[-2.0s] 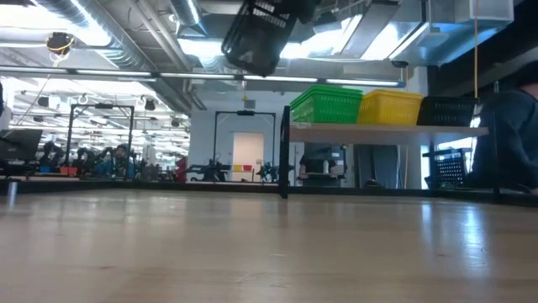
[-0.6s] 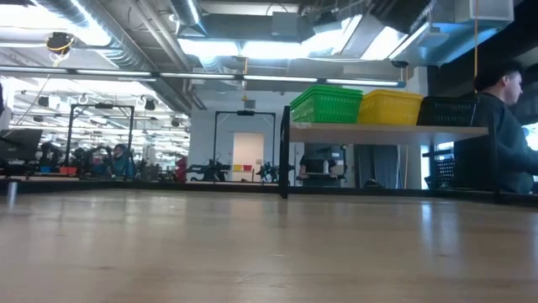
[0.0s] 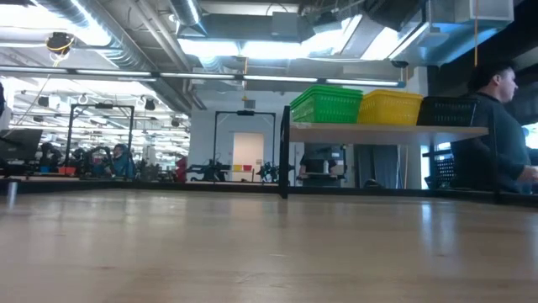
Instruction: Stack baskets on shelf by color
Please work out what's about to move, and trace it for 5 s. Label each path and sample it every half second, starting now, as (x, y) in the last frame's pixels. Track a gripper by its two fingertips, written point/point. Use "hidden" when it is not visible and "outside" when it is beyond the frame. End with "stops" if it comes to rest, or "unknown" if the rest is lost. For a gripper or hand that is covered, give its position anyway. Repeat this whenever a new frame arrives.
black plastic basket: (398, 3) (446, 14) (467, 24) (459, 29) (451, 33) (444, 38) (444, 51) (446, 70) (449, 107) stops
right gripper: outside outside outside outside outside (432, 12)/(436, 8) (432, 24)/(437, 22) (431, 35)/(442, 31) (431, 32)/(465, 22) (455, 14)/(491, 5) outside

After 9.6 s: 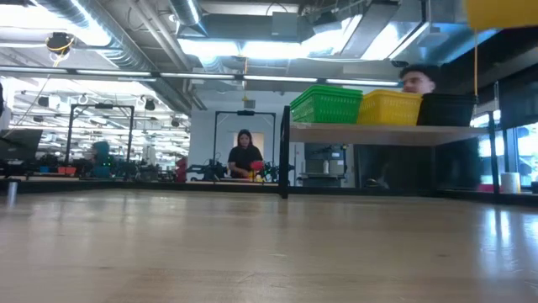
yellow plastic basket: (506, 3) (463, 26) (421, 49) (378, 72) (377, 87) (379, 96) (391, 105) stops
right gripper: outside outside outside (374, 62)/(377, 63) (372, 78)/(377, 79) (370, 77)/(375, 78) (369, 64)/(374, 63) outside outside outside outside

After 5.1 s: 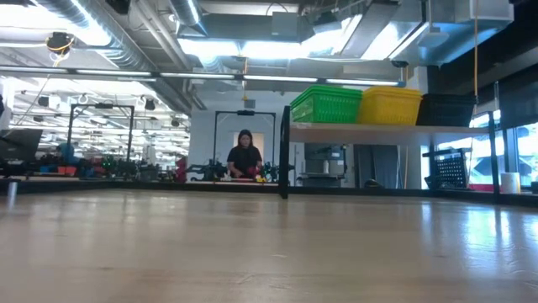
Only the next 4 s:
left gripper: outside (130, 5)/(129, 2) (134, 36)/(133, 32) (139, 57)/(138, 53) (144, 74)/(143, 71) (145, 82)/(145, 79) stops

